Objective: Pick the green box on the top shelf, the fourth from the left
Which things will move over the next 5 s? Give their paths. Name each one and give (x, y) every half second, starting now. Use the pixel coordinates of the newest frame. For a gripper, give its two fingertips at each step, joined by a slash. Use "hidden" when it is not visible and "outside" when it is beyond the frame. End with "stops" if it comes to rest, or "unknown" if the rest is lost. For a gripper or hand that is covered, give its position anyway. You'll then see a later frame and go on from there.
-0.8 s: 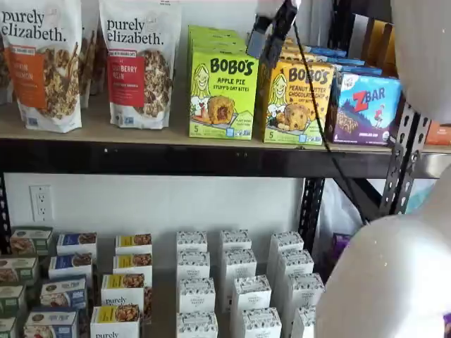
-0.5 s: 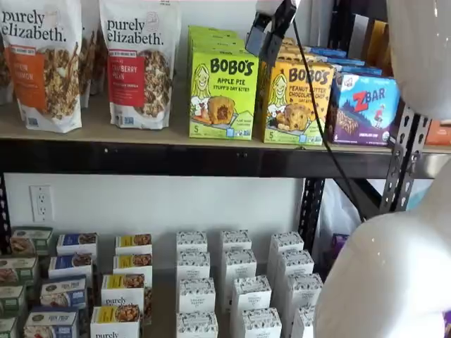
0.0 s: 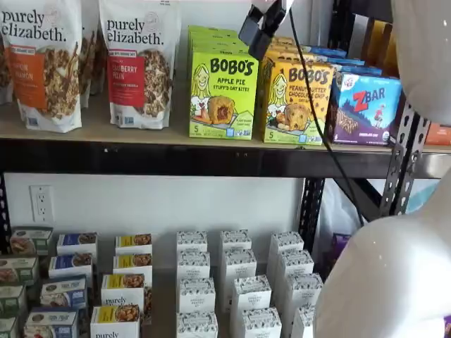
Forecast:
white gripper with black fingers: (255, 58)/(252, 53) (244, 55)/(241, 50) (244, 59)/(241, 54) (246, 68)/(243, 62) (246, 78)/(243, 71) (245, 85)/(242, 77) (245, 89)/(242, 80) (244, 89)/(241, 81) (242, 89)/(241, 83) stops

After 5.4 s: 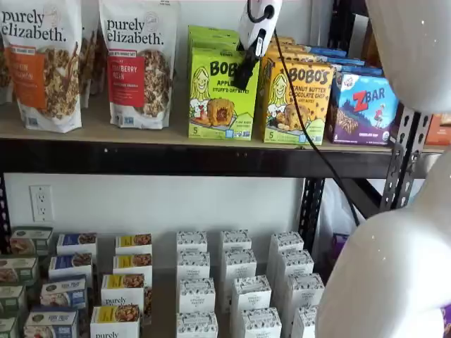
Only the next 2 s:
green Bobo's apple pie box: (223, 94) (222, 93) (224, 91) (227, 87) (233, 75)
white gripper with black fingers: (240, 88)/(240, 83) (239, 87)/(239, 82) (240, 83)/(241, 78) (244, 77)/(245, 73) (252, 66)/(252, 61)

